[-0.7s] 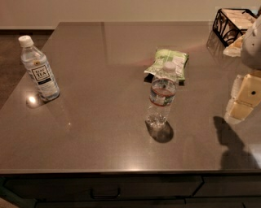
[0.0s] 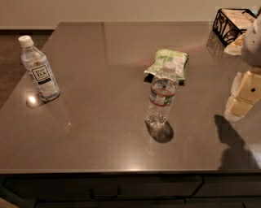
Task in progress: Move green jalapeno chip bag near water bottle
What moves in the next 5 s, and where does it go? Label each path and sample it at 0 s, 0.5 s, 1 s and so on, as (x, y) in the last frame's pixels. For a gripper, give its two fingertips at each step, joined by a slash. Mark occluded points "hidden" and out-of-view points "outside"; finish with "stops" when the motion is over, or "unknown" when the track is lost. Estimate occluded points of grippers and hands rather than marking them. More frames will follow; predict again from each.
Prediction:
green jalapeno chip bag: (168, 65) (168, 65) (168, 65) (168, 65) (168, 65) (168, 65) (167, 65) (166, 65) (168, 69) (171, 76) (172, 80)
robot gripper with tan fingers: (230, 118)/(234, 92) (221, 104)/(225, 82) (212, 90)/(217, 72) (196, 82)/(201, 66) (179, 78)/(185, 63) (172, 75)/(176, 61) (169, 74)/(172, 63) (169, 73)/(171, 67) (172, 77)/(173, 72) (178, 82)/(178, 77) (182, 85)/(180, 80)

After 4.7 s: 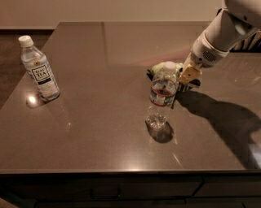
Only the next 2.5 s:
green jalapeno chip bag: (172, 78) (172, 81) (172, 83) (170, 86) (167, 89) (164, 90)
robot gripper with tan fingers: (181, 83)/(179, 79) (183, 86)/(181, 80) (185, 89)/(182, 82) (186, 92)/(182, 83) (185, 99)/(179, 81) (184, 105)/(176, 78)

